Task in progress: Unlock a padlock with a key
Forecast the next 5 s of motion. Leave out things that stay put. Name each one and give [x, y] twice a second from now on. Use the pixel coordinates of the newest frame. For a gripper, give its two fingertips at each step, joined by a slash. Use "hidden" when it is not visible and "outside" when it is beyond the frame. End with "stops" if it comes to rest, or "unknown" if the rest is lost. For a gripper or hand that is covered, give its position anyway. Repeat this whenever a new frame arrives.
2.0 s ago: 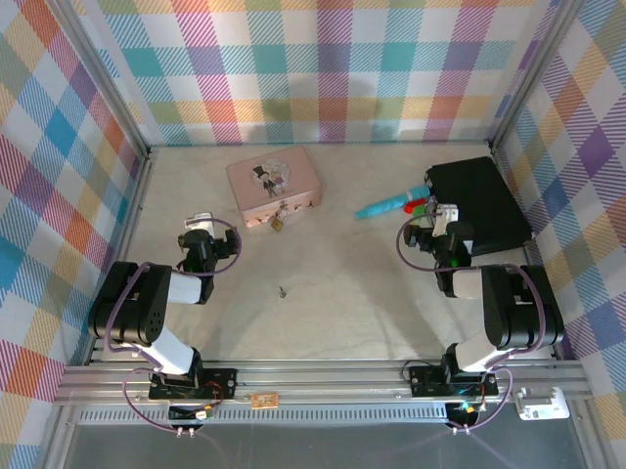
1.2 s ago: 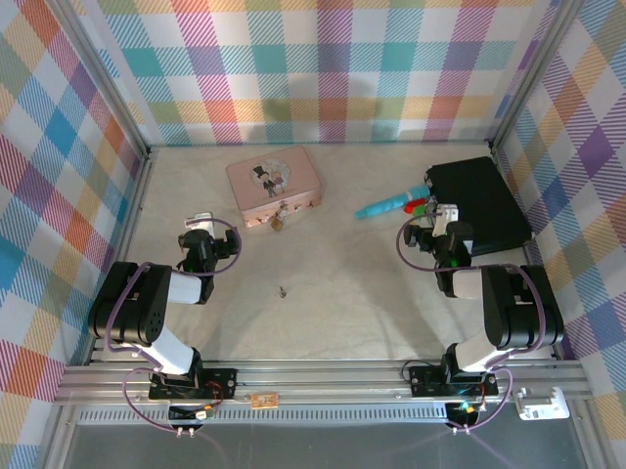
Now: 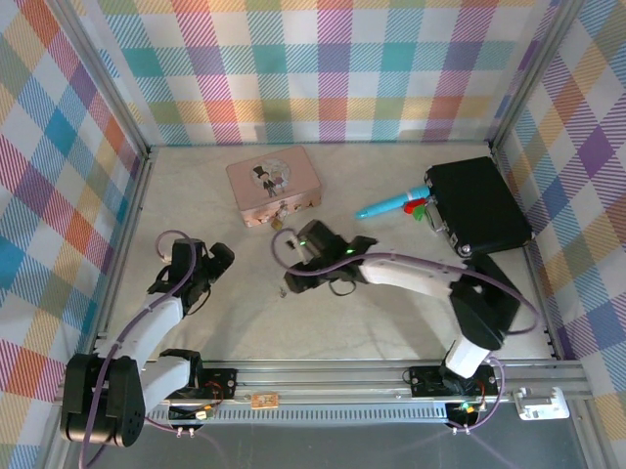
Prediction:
small metal key: [283, 292] hidden hidden hidden [336, 240] [340, 229] [341, 224] [341, 225] [341, 224] [332, 218] [335, 217]
robot's left gripper: [199, 273]/[224, 251] [193, 262]/[218, 241] [194, 264]/[219, 243] [207, 258]/[225, 237] [271, 241]/[286, 227] [319, 211]/[332, 206] [330, 210]/[341, 208] [336, 209]/[340, 208] [341, 209]/[341, 209] [330, 200]/[330, 200] [334, 200]/[334, 200]
robot's right gripper: [292, 276]/[308, 268] [280, 291]/[291, 284] [285, 290]/[289, 287] [308, 279]/[308, 279] [339, 245]/[340, 245] [350, 223]/[351, 223] [347, 222]/[347, 222] [347, 223]/[347, 223] [348, 221]/[348, 221] [351, 220]/[359, 218] [339, 215]/[343, 214]

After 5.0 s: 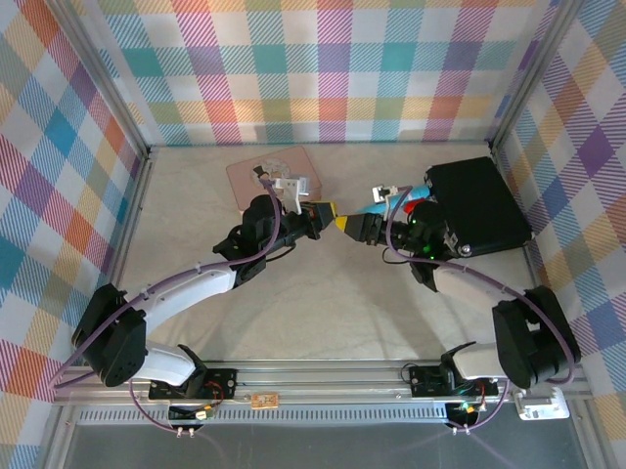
small metal key: [335, 217] [334, 215] hidden hidden hidden [335, 219] [343, 228] [350, 235] stops
robot's left gripper: [334, 200]/[334, 200] [333, 200]/[333, 200] [333, 200]/[333, 200] [332, 198]/[332, 198] [330, 196]/[330, 196] [287, 191]/[305, 189] [269, 219]/[288, 217] [269, 218]/[289, 216] [271, 216]/[290, 213] [280, 221]/[295, 215] [277, 224]/[293, 220]
robot's right gripper: [339, 215]/[343, 214] [336, 212]/[338, 212] [334, 211]/[335, 210] [334, 209]/[335, 209] [335, 208]/[335, 208] [336, 214]/[336, 214] [352, 232]/[352, 232] stops

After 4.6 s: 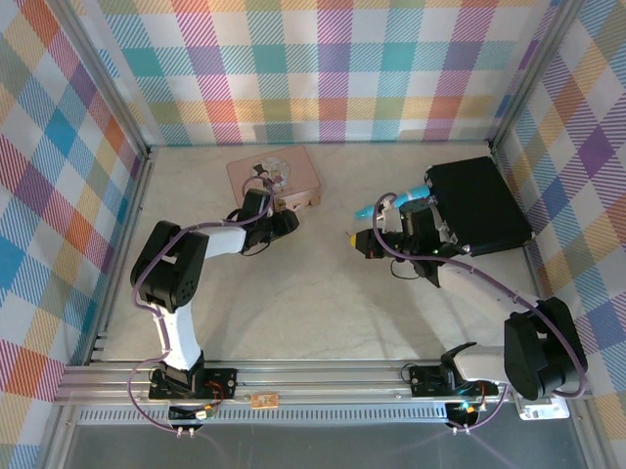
pink tin box: [274, 183] [274, 183] [274, 183] [272, 182] [277, 185] [282, 188] [287, 188] [288, 187] [288, 187] [288, 188] [291, 192]
small metal key: [349, 234] [350, 236] [351, 236] [351, 236] [340, 246] [328, 249] [316, 241] [313, 238] [311, 235] stops
robot's left gripper: [281, 224]/[296, 218] [277, 222]/[293, 219] [282, 220]/[291, 219] [289, 216]/[292, 216] [293, 219]/[296, 218] [306, 219]/[308, 217] stops
robot's right gripper: [355, 236]/[355, 236] [353, 235]/[354, 235] [358, 237]/[358, 237] [358, 237]/[358, 237] [353, 244]/[353, 244] [329, 254]/[329, 254] [317, 238]/[317, 238] [316, 239]/[316, 239] [315, 236]/[315, 236] stops

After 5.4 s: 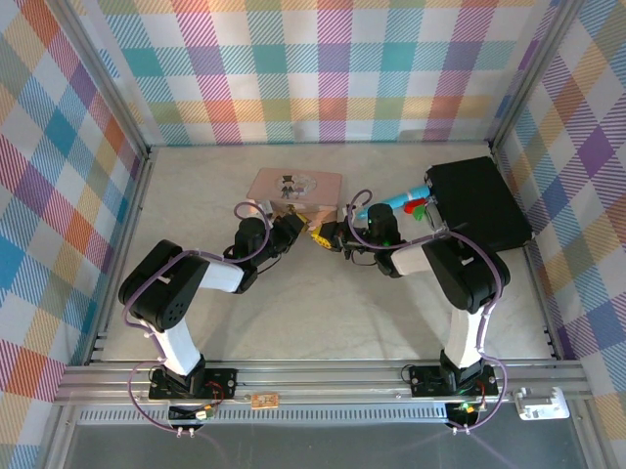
small metal key: [309, 230] [310, 230] [312, 231] [307, 225] [303, 220] [305, 225] [311, 236] [312, 241] [311, 243] [309, 243] [306, 241]
robot's left gripper: [304, 217]/[306, 216] [305, 219]/[306, 217] [306, 220]/[307, 218] [300, 210]/[301, 209] [296, 207]/[297, 206] [296, 212]/[298, 211] [304, 225]/[305, 224] [302, 230]/[303, 228] stops
robot's right gripper: [315, 228]/[315, 229] [312, 227]/[312, 227] [313, 229]/[313, 229] [307, 219]/[307, 220] [305, 217]/[305, 217] [308, 220]/[308, 221] [322, 224]/[321, 236] [326, 233]/[330, 241] [314, 239]/[320, 246] [311, 239]/[316, 245] [308, 237]/[310, 240]

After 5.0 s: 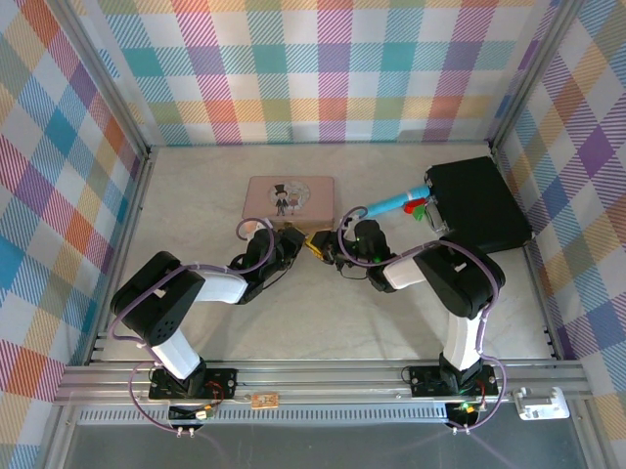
brass padlock: [297, 234] [296, 234] [300, 230] [299, 226] [299, 222] [298, 216] [303, 225] [293, 244] [295, 240] [297, 249] [298, 248]
small metal key: [306, 241] [303, 240] [307, 237] [306, 233] [305, 229] [305, 224] [311, 237] hidden hidden [304, 258] [304, 257]
robot's left gripper: [302, 232]/[303, 230] [299, 231]/[300, 229] [301, 228]/[302, 226] [301, 226]/[302, 224] [300, 223]/[301, 221] [299, 212]/[301, 210] [305, 224]/[306, 223] [296, 242]/[298, 240] [292, 249]/[305, 240] [258, 237]/[276, 223] [257, 252]/[275, 241]
robot's right gripper: [308, 237]/[310, 240] [307, 238]/[308, 240] [310, 236]/[310, 237] [309, 237]/[309, 237] [308, 233]/[307, 233] [309, 221]/[309, 222] [317, 224]/[317, 237] [328, 222]/[340, 232] [335, 243]/[354, 246] [317, 246]/[336, 243] [293, 245]/[311, 238]

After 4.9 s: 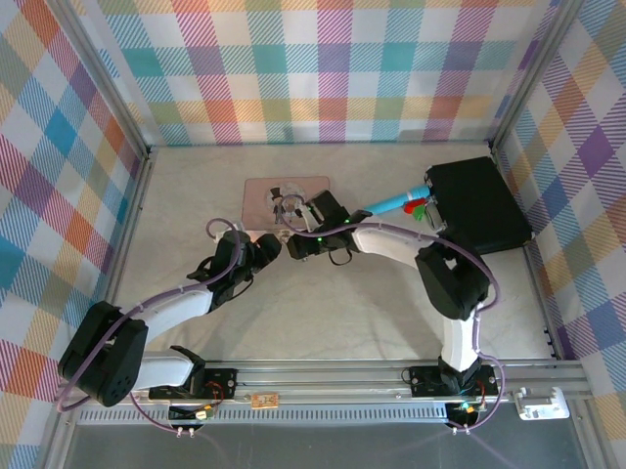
brass padlock: [297, 249] [301, 245] hidden hidden hidden hidden [306, 233] [306, 232] [307, 232] [306, 227] [305, 215]
small metal key: [304, 258] [304, 255] hidden hidden hidden hidden [314, 241] [314, 241] [313, 240] [312, 234] [311, 222]
robot's left gripper: [256, 249]/[274, 238] [261, 252]/[278, 241] [288, 242]/[303, 236] [296, 244]/[310, 242] [298, 243]/[303, 242] [304, 242]/[308, 241] [310, 233]/[312, 231] [310, 228]/[312, 226] [310, 227]/[312, 225] [309, 225]/[311, 223] [311, 220]/[312, 218]
robot's right gripper: [294, 246]/[312, 239] [298, 235]/[315, 228] [322, 238]/[340, 235] [345, 239]/[364, 239] [345, 238]/[363, 239] [338, 243]/[353, 247] [322, 240]/[329, 244] [317, 237]/[321, 241] [315, 235]/[318, 238] [313, 233]/[314, 233] [315, 227]/[315, 228]

